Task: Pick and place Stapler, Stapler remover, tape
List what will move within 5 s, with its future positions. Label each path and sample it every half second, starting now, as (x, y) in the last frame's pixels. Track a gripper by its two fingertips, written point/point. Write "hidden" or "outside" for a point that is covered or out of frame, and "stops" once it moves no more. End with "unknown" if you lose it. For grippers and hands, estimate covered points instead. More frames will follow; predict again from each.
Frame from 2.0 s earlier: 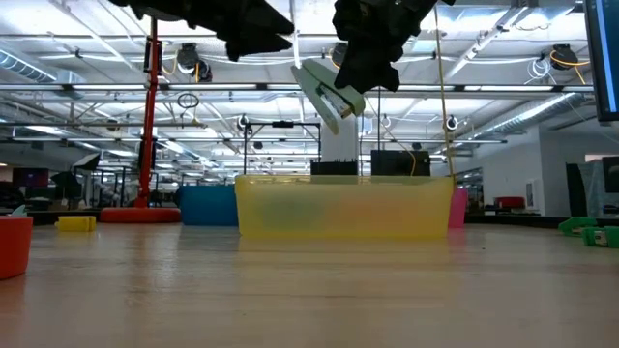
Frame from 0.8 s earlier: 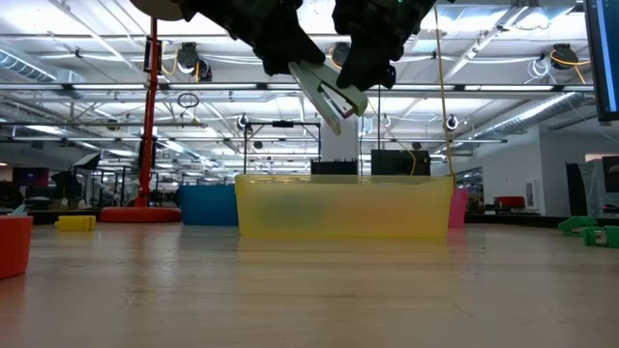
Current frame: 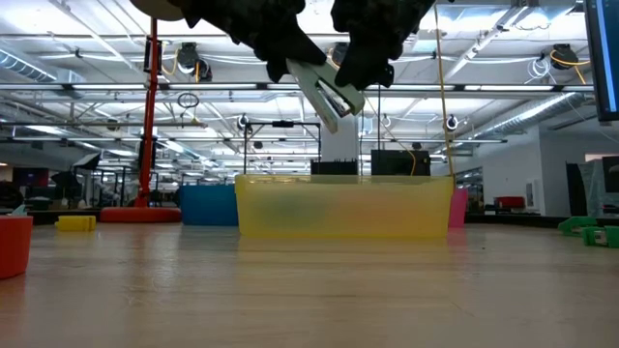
pale green stapler: (326, 92) (324, 93) (280, 113) (255, 116) (260, 157) hidden hidden hidden hidden hidden hidden
robot's left gripper: (323, 74)/(324, 66) (320, 79)/(321, 71) (284, 99)/(286, 93) (260, 103)/(264, 102) (263, 138)/(266, 138) (264, 161)/(267, 162) (268, 177)/(271, 178) (263, 182)/(266, 183) (256, 178)/(260, 181) (227, 128)/(233, 124) (187, 119)/(190, 105)
robot's right gripper: (336, 87)/(339, 96) (334, 86)/(339, 97) (334, 83)/(340, 99) (334, 83)/(340, 99) (334, 83)/(340, 99) (333, 83)/(340, 99) (333, 83)/(340, 99) (333, 83)/(340, 99) (332, 83)/(339, 98) (336, 86)/(344, 101) (345, 88)/(354, 104)

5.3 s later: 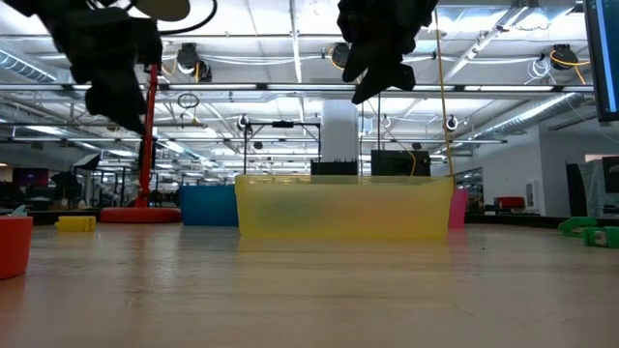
yellow staple remover: (75, 223) (75, 223) (75, 223) (75, 223) (75, 223) (75, 223) (75, 223) (75, 223) (75, 223) (75, 223) (112, 202)
robot's left gripper: (145, 135)/(148, 117) (103, 141)/(100, 121) (76, 168)/(70, 174) (101, 172)/(95, 179) (107, 182)/(104, 181) (98, 184)/(94, 182) (88, 194)/(84, 193) (78, 204)/(69, 204) (69, 213)/(59, 217) (62, 225)/(50, 231) (85, 229)/(77, 234)
robot's right gripper: (344, 86)/(355, 103) (347, 80)/(356, 99) (349, 75)/(357, 95) (352, 77)/(358, 96) (367, 87)/(369, 100) (428, 83)/(424, 101) (455, 72)/(450, 96) (454, 73)/(450, 96) stops

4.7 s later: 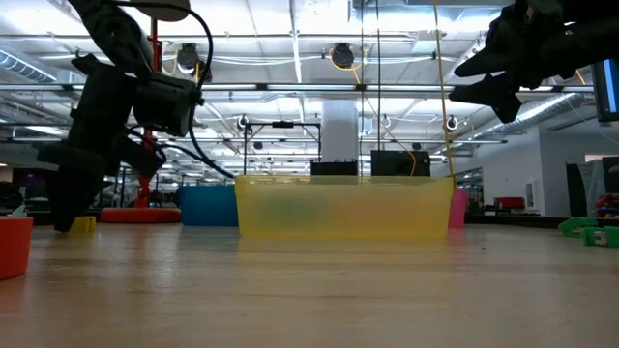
yellow staple remover: (75, 223) (137, 188) (198, 154) (254, 130) hidden hidden hidden hidden hidden hidden hidden
robot's left gripper: (77, 227)/(68, 233) (86, 229)/(81, 233) (113, 201)/(112, 201) (263, 133)/(266, 133) (262, 188)/(264, 189) (259, 193)/(263, 195) (253, 139)/(265, 134) (231, 124)/(239, 112) (195, 90)/(196, 73) (156, 44)/(148, 22) (146, 61)/(136, 40)
robot's right gripper: (452, 76)/(449, 97) (452, 76)/(449, 98) (452, 76)/(449, 98) (451, 75)/(449, 98) (451, 76)/(449, 98) (451, 75)/(449, 98) (451, 74)/(450, 98) (442, 36)/(439, 64) (422, 7)/(422, 30) (450, 87)/(457, 98) (512, 130)/(526, 132)

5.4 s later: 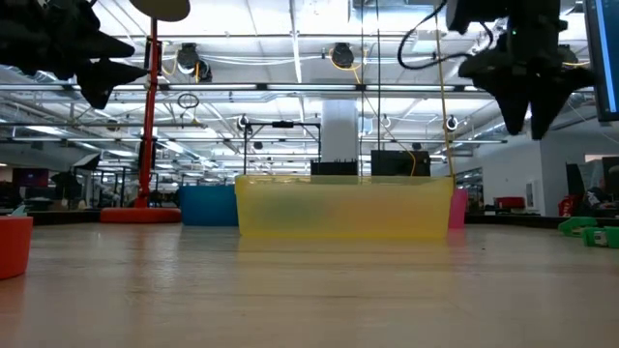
green staple remover: (578, 226) (578, 226) (578, 226) (578, 226) (575, 226) (510, 185) (402, 94) (351, 43) (305, 36) (276, 48) (269, 64)
robot's left gripper: (147, 74)/(137, 55) (147, 75)/(137, 56) (146, 74)/(138, 56) (146, 74)/(138, 57) (146, 74)/(138, 57) (148, 16)/outside (158, 25)/(152, 3) (190, 47)/(187, 26) (216, 42)/(212, 21) (235, 37)/(231, 14) (261, 58)/(259, 31)
robot's right gripper: (522, 140)/(543, 141) (569, 185)/(610, 178) (568, 218)/(617, 213) (559, 237)/(611, 236) (561, 236)/(588, 237) (504, 209)/(515, 212) (383, 73)/(385, 81) (346, 30)/(347, 39) (281, 25)/(283, 33) (255, 36)/(256, 46) (262, 67)/(264, 76)

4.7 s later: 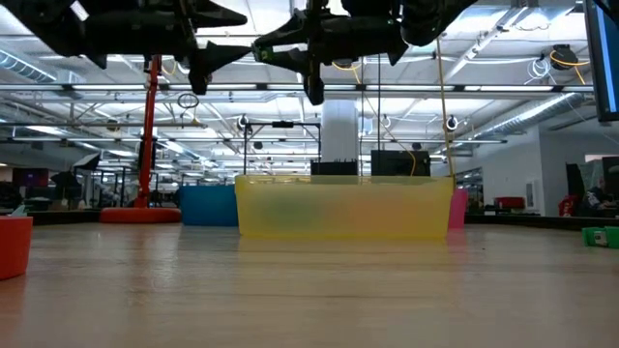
green staple remover: (262, 53) (273, 74) (275, 76) (274, 75) (274, 75) (273, 76) (272, 90) (276, 133) (279, 157) hidden hidden
robot's left gripper: (253, 49)/(249, 21) (262, 72)/(261, 48) (271, 84)/(269, 61) (272, 86)/(269, 62) (271, 81)/(270, 66) (270, 76)/(269, 67) (267, 75)/(265, 65) (263, 129)/(266, 124) (289, 174)/(292, 171) (290, 193)/(294, 191) (287, 195)/(292, 193)
robot's right gripper: (255, 45)/(256, 54) (266, 72)/(267, 81) (267, 68)/(267, 78) (266, 67)/(267, 76) (265, 65)/(265, 75) (264, 61)/(265, 76) (280, 84)/(282, 107) (302, 91)/(306, 113) (322, 47)/(324, 69) (339, 55)/(342, 76) (357, 97)/(362, 116)

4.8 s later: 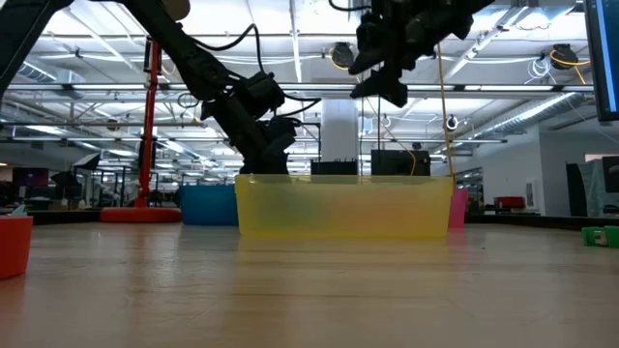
green staple remover: (603, 237) (603, 237) (603, 237) (603, 237) (603, 237) (603, 237) (597, 237) (588, 237) (580, 237) (575, 236) (571, 235)
robot's left gripper: (290, 193)/(293, 192) (283, 193)/(293, 190) (279, 142)/(291, 135) (270, 154)/(279, 141) (246, 116)/(249, 95) (197, 107)/(199, 80) (183, 114)/(184, 87) (183, 115)/(183, 89) (183, 116)/(182, 90) stops
robot's right gripper: (348, 77)/(351, 97) (379, 113)/(384, 133) (494, 114)/(508, 130) (537, 114)/(545, 131) (595, 180)/(592, 195) (604, 170)/outside (586, 196)/outside (568, 234)/outside (543, 221)/(586, 230) (547, 200)/(571, 207) (531, 201)/(538, 206)

